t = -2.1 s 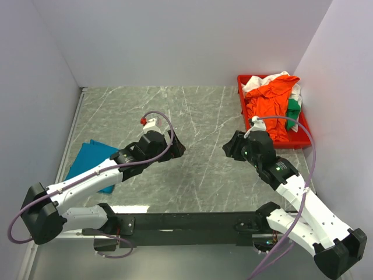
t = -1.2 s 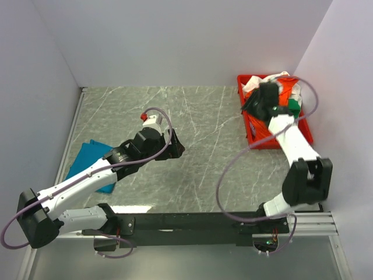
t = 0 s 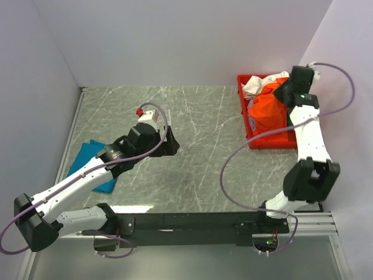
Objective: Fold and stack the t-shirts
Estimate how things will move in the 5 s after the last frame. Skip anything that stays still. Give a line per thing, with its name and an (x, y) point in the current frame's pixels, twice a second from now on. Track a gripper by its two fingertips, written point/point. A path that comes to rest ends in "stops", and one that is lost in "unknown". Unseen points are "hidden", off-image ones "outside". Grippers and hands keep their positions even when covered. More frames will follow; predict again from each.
orange t-shirt: (270, 111) (242, 92) (194, 115) (179, 149) (179, 149) (179, 149) (178, 149) (176, 149) (179, 141) (183, 137) (173, 103)
robot's left gripper: (159, 146)/(178, 145) (154, 141)/(173, 139) (151, 144)/(170, 140) (139, 164)/(155, 157) (147, 165)/(159, 158) (150, 166)/(159, 162) (154, 160)/(155, 160) (146, 145)/(146, 145) (122, 113)/(122, 113) (102, 94)/(102, 94) (96, 48)/(96, 48)
robot's right gripper: (277, 93)/(277, 93) (244, 56)/(244, 56) (222, 107)/(228, 111) (202, 173)/(209, 174) (200, 182)/(208, 182) (186, 171)/(195, 169) (184, 174)/(191, 171) (194, 157)/(194, 157) (227, 120)/(227, 120) (245, 97)/(245, 97) (243, 50)/(243, 50)

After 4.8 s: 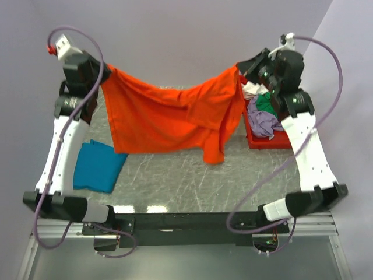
orange t-shirt: (173, 115) (173, 80) (182, 121) (183, 125) (182, 125) (182, 125) (182, 125) (182, 125) (182, 126) (178, 128) (177, 129)
folded blue t-shirt: (95, 166) (95, 166) (95, 166) (94, 166) (83, 169) (82, 170) stops
robot's left gripper: (104, 63)/(104, 63) (92, 69)/(92, 69) (127, 162)/(131, 155) (118, 162)/(124, 148) (103, 165)/(107, 149) (109, 155)/(115, 142) (112, 161)/(116, 150) (110, 157)/(115, 146) (117, 155)/(120, 149) (111, 153)/(111, 153) (108, 152)/(108, 152)
robot's right gripper: (239, 63)/(239, 63) (249, 65)/(249, 65) (232, 134)/(237, 140) (216, 143)/(223, 147) (214, 145)/(222, 149) (218, 145)/(226, 149) (221, 145)/(228, 148) (222, 145)/(229, 148) (224, 144)/(231, 148) (227, 151)/(236, 155) (225, 160)/(232, 164)

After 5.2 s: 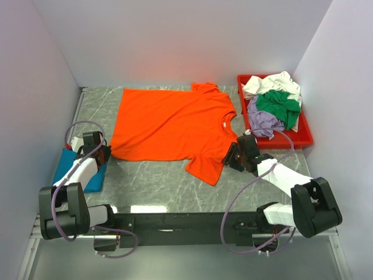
orange t-shirt: (177, 129) (177, 129) (177, 129) (177, 129) (177, 132) (177, 135) (177, 135) (177, 136) (178, 138) (179, 136) (179, 129)
robot's left gripper: (108, 152)/(108, 152) (109, 152)/(109, 152) (109, 151)/(109, 151) (108, 150)/(108, 150) (107, 151)/(107, 151) (107, 151)/(107, 151) (107, 150)/(107, 150) (106, 151)/(106, 151) (102, 154)/(102, 154) (112, 134)/(112, 134) (115, 136)/(115, 136)
robot's right gripper: (222, 162)/(229, 165) (217, 172)/(223, 175) (211, 182)/(217, 185) (213, 182)/(213, 182) (207, 196)/(208, 197) (227, 168)/(234, 173) (226, 167)/(232, 171) (231, 168)/(231, 168) (235, 170)/(235, 170) (228, 144)/(228, 144) (233, 137)/(233, 137)

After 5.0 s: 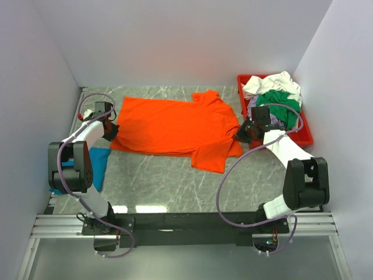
robot's left gripper: (115, 136)/(115, 136) (112, 130)/(112, 130) (114, 126)/(114, 126) (116, 125)/(118, 123) (114, 133)/(121, 121) (115, 132)/(122, 119) (115, 130)/(122, 118) (117, 126)/(123, 115) (120, 120)/(122, 117) (120, 120)/(122, 118) (116, 124)/(121, 116)
robot's right gripper: (233, 137)/(233, 137) (236, 132)/(236, 132) (235, 133)/(235, 133) (234, 132)/(237, 135) (229, 144)/(236, 148) (219, 163)/(226, 167) (218, 160)/(218, 160) (216, 120)/(216, 120) (219, 115)/(219, 115) (220, 111)/(220, 111) (220, 111)/(220, 111)

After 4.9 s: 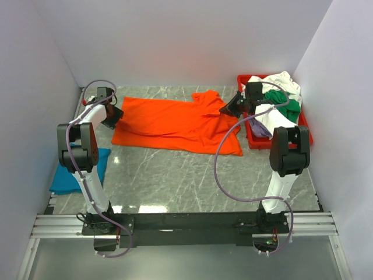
robot's left gripper: (116, 126)/(121, 118) (120, 126)/(124, 120) (121, 125)/(122, 124) (121, 124)/(121, 123) (120, 124)/(120, 124) (119, 124)/(121, 121) (114, 135)/(120, 124) (115, 149)/(120, 139) (115, 143)/(116, 140) (116, 141)/(116, 141) (113, 142)/(113, 142)
robot's right gripper: (220, 111)/(220, 111) (220, 110)/(220, 110) (220, 110)/(220, 110) (224, 110)/(224, 110) (225, 111)/(225, 111) (226, 110)/(227, 111) (222, 124)/(228, 129) (225, 152)/(231, 157) (230, 149)/(236, 154) (231, 149)/(236, 153) (237, 148)/(237, 148)

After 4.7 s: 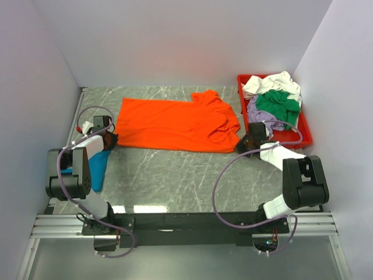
orange t-shirt: (179, 124) (178, 135) (178, 146) stops
robot's left gripper: (115, 142)/(115, 142) (109, 154)/(109, 154) (108, 170)/(108, 168) (113, 156)/(119, 146) (126, 145)/(135, 138) (128, 147)/(138, 140) (128, 147)/(138, 140) (128, 147)/(138, 140) stops
robot's right gripper: (235, 149)/(235, 149) (239, 155)/(239, 155) (240, 169)/(246, 176) (234, 144)/(244, 150) (225, 134)/(231, 136) (223, 138)/(225, 139) (219, 134)/(219, 134) (217, 134)/(219, 134) (206, 134)/(212, 134) (198, 139)/(204, 139) (195, 139)/(200, 139)

